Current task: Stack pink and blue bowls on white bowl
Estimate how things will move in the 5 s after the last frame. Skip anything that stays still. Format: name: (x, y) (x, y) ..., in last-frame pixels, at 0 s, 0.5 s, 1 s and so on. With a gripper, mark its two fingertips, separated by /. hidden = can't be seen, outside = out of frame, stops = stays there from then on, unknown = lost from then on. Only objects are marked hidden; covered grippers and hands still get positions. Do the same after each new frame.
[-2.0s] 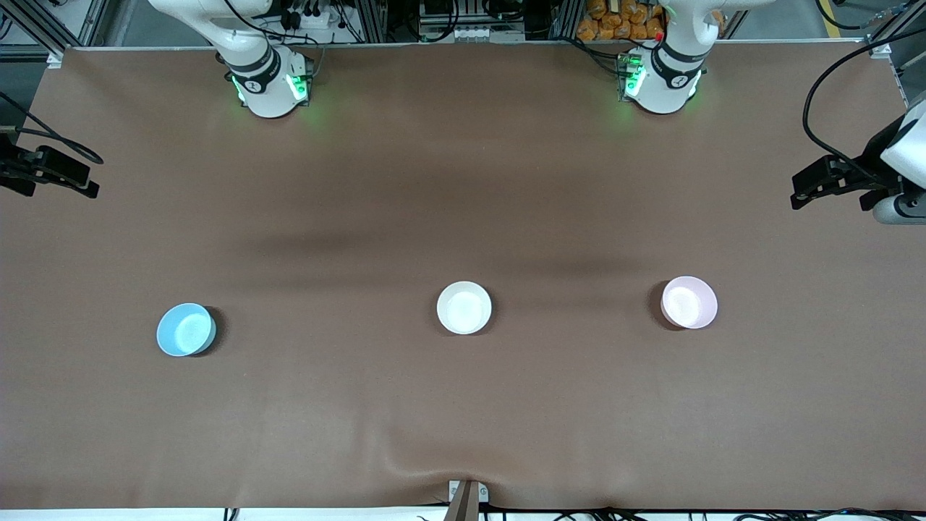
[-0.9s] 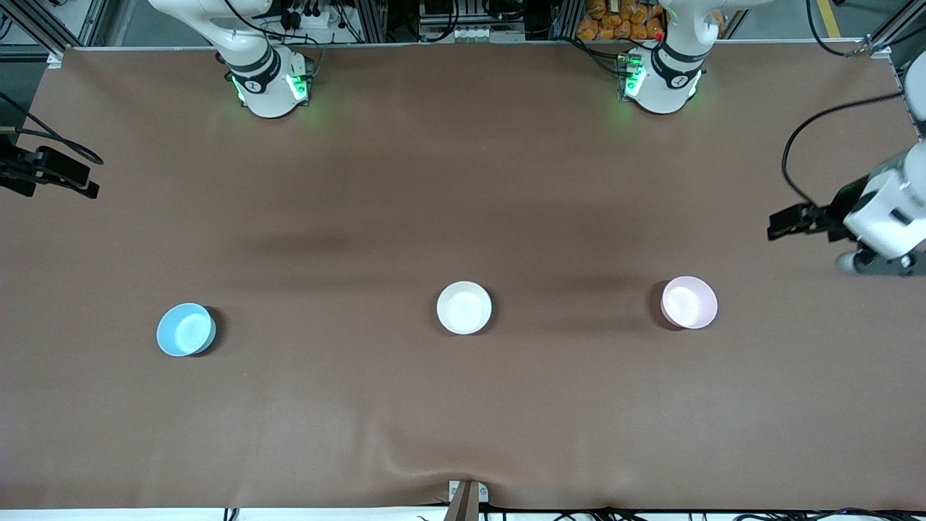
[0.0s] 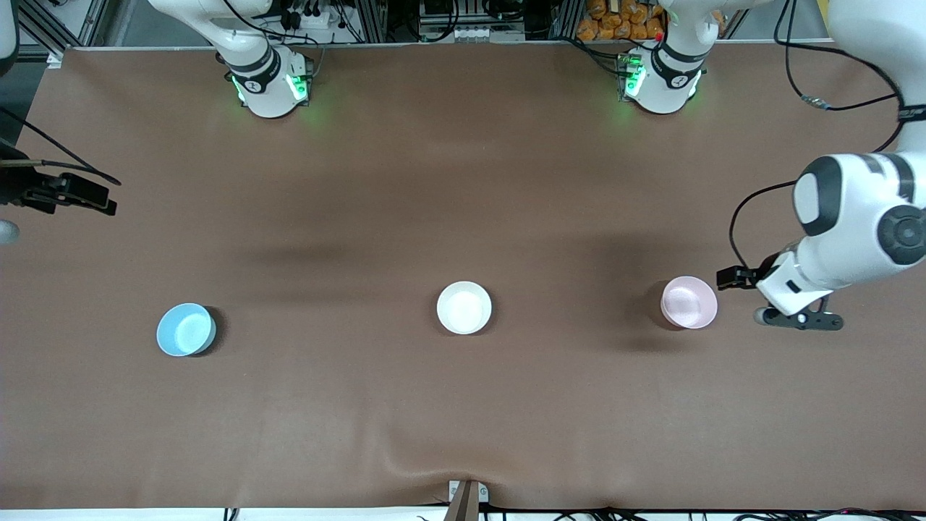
pink bowl: (689, 302) (689, 302) (689, 302) (688, 302) (685, 302) (674, 312) (615, 317) (528, 299) (476, 301) (463, 301) (464, 305)
robot's left gripper: (722, 287)/(766, 291) (702, 299)/(733, 302) (698, 303)/(720, 306) (704, 303)/(718, 306) (709, 305)/(712, 306) (706, 318)/(707, 318) (641, 319)/(642, 319) (555, 295)/(556, 295) (501, 301)/(502, 301) (487, 300)/(488, 300) (489, 304)/(490, 304)
robot's right gripper: (57, 208)/(112, 209) (64, 219)/(119, 220) (63, 223)/(118, 224) (70, 244)/(124, 246) (104, 293)/(154, 294) (134, 320)/(180, 321) (133, 329)/(174, 334) (139, 331)/(177, 336) (161, 326)/(176, 328) (166, 329)/(167, 330) (175, 320)/(176, 321)

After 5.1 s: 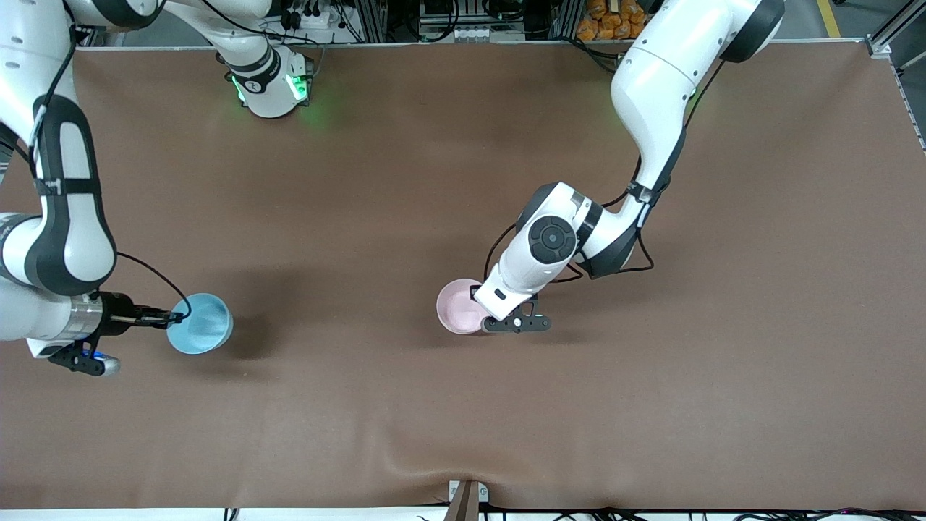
blue bowl: (200, 323) (266, 310) (343, 298) (411, 289) (449, 301) (462, 300) stops
robot's left gripper: (488, 305)/(489, 305) (484, 306)/(493, 306) (479, 318)/(517, 316) (579, 338)/(624, 337) (685, 329)/(733, 332) (745, 263)/(804, 270) (769, 183)/(835, 189) (811, 172)/(879, 175) (817, 174)/(884, 176) (808, 174)/(872, 178) (808, 177)/(870, 175)
robot's right gripper: (179, 317)/(180, 318) (245, 298)/(246, 299) (323, 285)/(324, 285) (395, 277)/(397, 278) (428, 290)/(430, 291) (446, 287)/(447, 288) (443, 290)/(444, 290) (437, 289)/(448, 295) (380, 291)/(413, 309) (242, 301)/(275, 312) (129, 268)/(174, 272)

